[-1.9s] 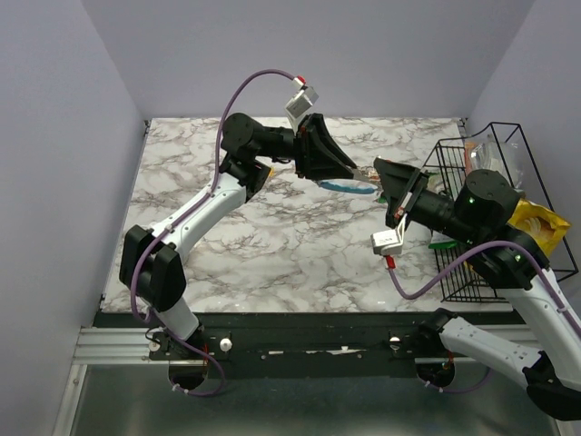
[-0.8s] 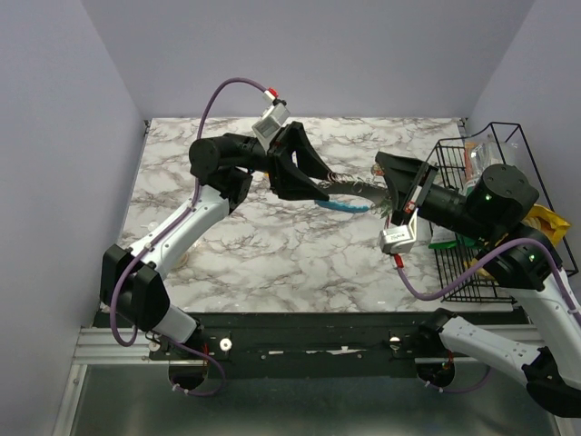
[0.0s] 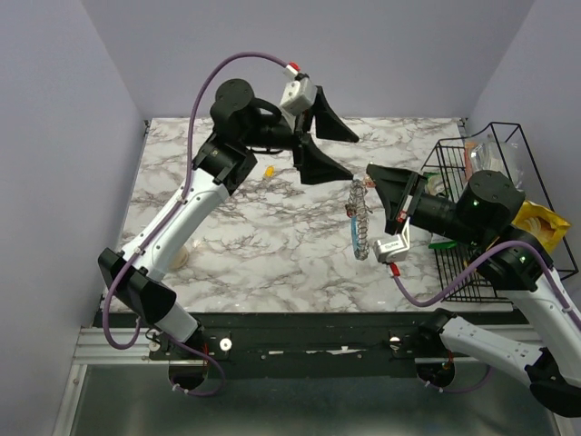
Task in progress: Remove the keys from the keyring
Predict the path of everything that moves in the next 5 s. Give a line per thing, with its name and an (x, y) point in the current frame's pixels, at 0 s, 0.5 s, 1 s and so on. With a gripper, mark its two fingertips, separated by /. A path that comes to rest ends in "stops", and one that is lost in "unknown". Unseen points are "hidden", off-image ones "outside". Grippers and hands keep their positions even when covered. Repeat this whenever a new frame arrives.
metal keyring holder with blue handle: (359, 219) (356, 211) (358, 212) (360, 213) (362, 213) (358, 211) (358, 210) (357, 208) (353, 204) (347, 207) (343, 205)
robot's left gripper: (358, 139)/(354, 173) (360, 167)/(358, 194) (366, 165)/(364, 189) (366, 166)/(364, 191) (367, 167)/(364, 190) (368, 173)/(364, 191) (369, 179)/(367, 188) (368, 185)/(368, 185) (362, 179)/(362, 179) (350, 163)/(350, 163) (350, 161)/(348, 166)
robot's right gripper: (366, 169)/(366, 169) (368, 164)/(368, 164) (366, 167)/(366, 167) (367, 166)/(367, 166) (370, 164)/(370, 164) (369, 163)/(369, 163) (369, 161)/(369, 161) (369, 159)/(369, 159) (373, 157)/(373, 157) (370, 169)/(370, 169) (367, 170)/(367, 170)

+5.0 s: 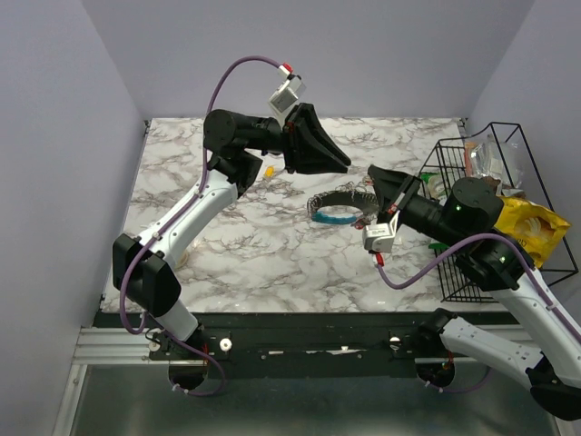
metal keyring holder with blue handle: (342, 205) (346, 205) (349, 207) (354, 212) (360, 215) (359, 216) (357, 226) (348, 217) (359, 218) (349, 206) (354, 209)
robot's left gripper: (350, 161)/(348, 166) (355, 171)/(350, 181) (362, 184)/(358, 195) (364, 195)/(362, 199) (364, 194)/(364, 194) (359, 194)/(359, 194) (357, 199)/(357, 199) (358, 200)/(357, 200) (354, 180)/(333, 210) (339, 142)/(346, 173) (343, 154)/(350, 186)

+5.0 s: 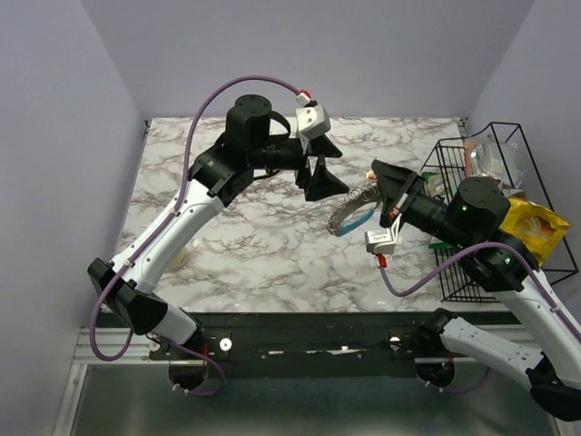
silver key with red tag: (373, 174) (372, 174) (371, 174) (372, 175) (373, 175) (374, 176) (377, 175) (379, 175) (379, 180) (373, 191) (373, 191)
robot's left gripper: (342, 155)/(349, 187) (352, 154)/(356, 185) (363, 161)/(362, 192) (366, 164)/(365, 194) (366, 168)/(366, 190) (366, 179)/(366, 179) (367, 179)/(367, 179) (364, 174)/(364, 174) (359, 171)/(359, 171) (358, 169)/(358, 169) (360, 173)/(357, 186)
robot's right gripper: (371, 163)/(371, 163) (370, 164)/(370, 164) (370, 164)/(370, 164) (370, 164)/(370, 164) (371, 164)/(371, 164) (372, 164)/(372, 164) (374, 163)/(374, 163) (377, 163)/(377, 163) (377, 170)/(377, 170) (371, 180)/(371, 180) (371, 180)/(371, 180)

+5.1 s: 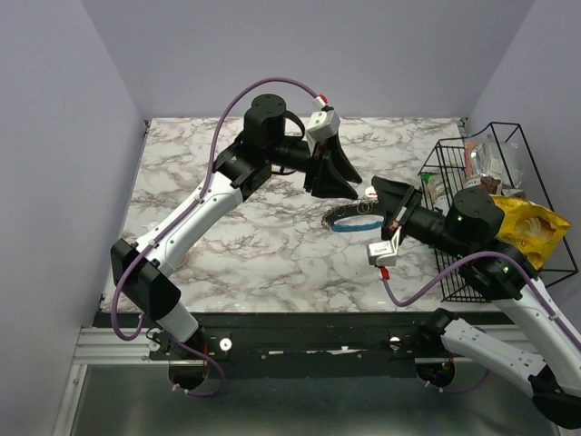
metal keyring holder with blue handle: (355, 216) (357, 225) (354, 225) (355, 219) (356, 213) (354, 212) (350, 214) (345, 219) (344, 220) (356, 212) (365, 207)
robot's left gripper: (362, 181)/(359, 195) (364, 190)/(360, 206) (370, 195)/(364, 210) (369, 195)/(367, 204) (369, 196)/(369, 196) (365, 196)/(365, 196) (363, 199)/(363, 199) (364, 198)/(364, 198) (360, 186)/(359, 189) (359, 182)/(355, 195) (366, 197)/(360, 212)
robot's right gripper: (371, 180)/(371, 180) (372, 177)/(372, 177) (372, 176)/(372, 176) (372, 175)/(372, 175) (374, 174)/(374, 174) (380, 174)/(380, 174) (380, 183)/(380, 183) (365, 195)/(365, 195) (363, 190)/(363, 190) (372, 176)/(372, 176) (372, 169)/(372, 169)

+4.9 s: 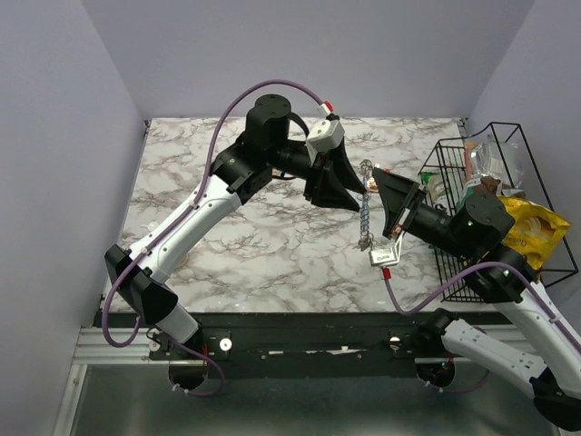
metal keyring holder with blue handle: (365, 205) (364, 211) (360, 210) (365, 209) (364, 212) (367, 218) (371, 221) (371, 228) (361, 232) (360, 214) (355, 211)
silver key with red tag: (375, 181) (375, 180) (376, 181) (379, 182) (379, 184) (379, 184) (380, 183) (380, 183) (382, 184) (389, 172) (386, 180)
robot's left gripper: (366, 192)/(361, 207) (364, 199)/(359, 214) (357, 184)/(353, 201) (355, 163)/(350, 186) (374, 168)/(367, 190) (379, 188)/(369, 208) (377, 195)/(369, 211) (379, 202)/(372, 210) (374, 206)/(370, 210) (376, 181)/(374, 184) (363, 183)/(363, 185)
robot's right gripper: (372, 171)/(372, 171) (373, 167)/(373, 167) (374, 170)/(374, 170) (376, 172)/(376, 172) (374, 174)/(374, 174) (374, 173)/(374, 173) (376, 171)/(376, 171) (377, 171)/(377, 171) (377, 173)/(377, 173) (382, 160)/(382, 160) (379, 171)/(379, 171)

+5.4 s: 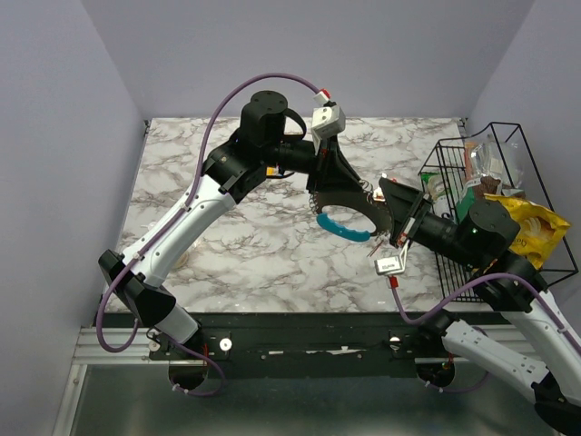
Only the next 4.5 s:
metal keyring holder with blue handle: (350, 211) (346, 213) (341, 215) (342, 221) (359, 214) (356, 214) (338, 223) (348, 214) stops
silver key with red tag: (382, 190) (376, 193) (371, 194) (370, 198) (364, 189) (363, 189) (362, 189) (364, 188) (367, 186) (371, 189)
robot's left gripper: (362, 182)/(362, 184) (358, 183)/(358, 185) (354, 185)/(354, 186) (347, 185)/(347, 186) (340, 170)/(340, 182) (345, 164)/(344, 180) (351, 171)/(347, 189) (366, 202)/(358, 217) (365, 207)/(359, 216) (366, 203)/(361, 211)
robot's right gripper: (378, 181)/(378, 181) (369, 185)/(369, 185) (367, 188)/(367, 188) (365, 191)/(365, 191) (359, 179)/(359, 179) (356, 180)/(356, 180) (355, 181)/(355, 181) (357, 179)/(357, 179) (362, 177)/(362, 177) (366, 178)/(366, 178)

